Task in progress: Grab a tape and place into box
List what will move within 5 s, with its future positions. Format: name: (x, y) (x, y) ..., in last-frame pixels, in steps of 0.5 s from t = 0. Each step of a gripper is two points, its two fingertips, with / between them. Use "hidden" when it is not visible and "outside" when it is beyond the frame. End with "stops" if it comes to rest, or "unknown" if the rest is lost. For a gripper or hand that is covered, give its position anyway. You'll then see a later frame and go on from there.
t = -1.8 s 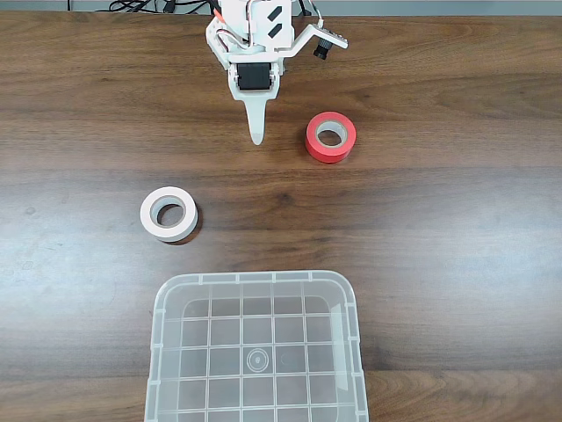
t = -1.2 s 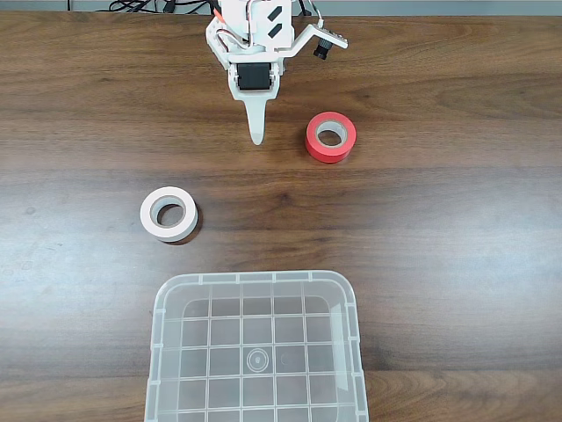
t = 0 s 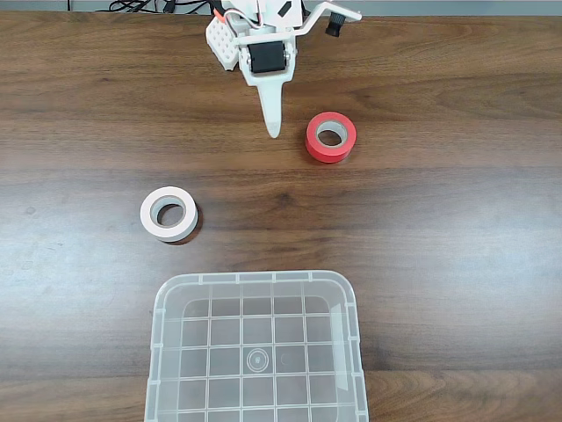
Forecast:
red tape roll: (331, 137) (331, 137) (331, 137) (331, 137) (331, 137) (329, 136) (325, 134) (315, 134) (312, 139) (300, 191) (280, 272)
gripper: (274, 140)/(274, 140) (321, 123)/(321, 123) (322, 121)/(322, 121) (328, 141)/(328, 141) (343, 134)/(361, 150) (335, 140)/(360, 159) (335, 145)/(342, 149) (327, 149)/(331, 153) (329, 151)/(334, 155) (304, 199)/(309, 203) (292, 327)/(296, 334)

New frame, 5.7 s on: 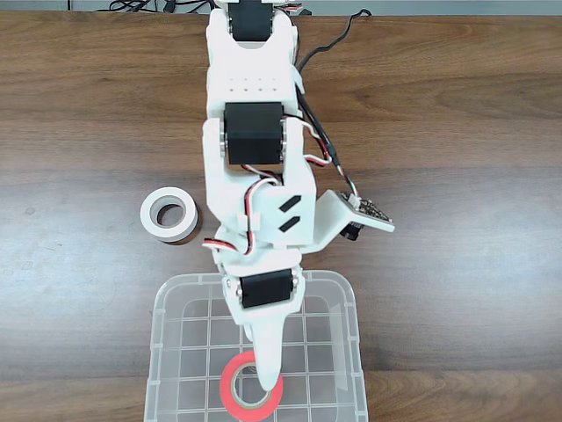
gripper: (256, 348)/(265, 375) (256, 327)/(264, 353) (265, 223)/(266, 224) (267, 79)/(267, 79) (261, 121)/(261, 122) (261, 139)/(261, 139) stops

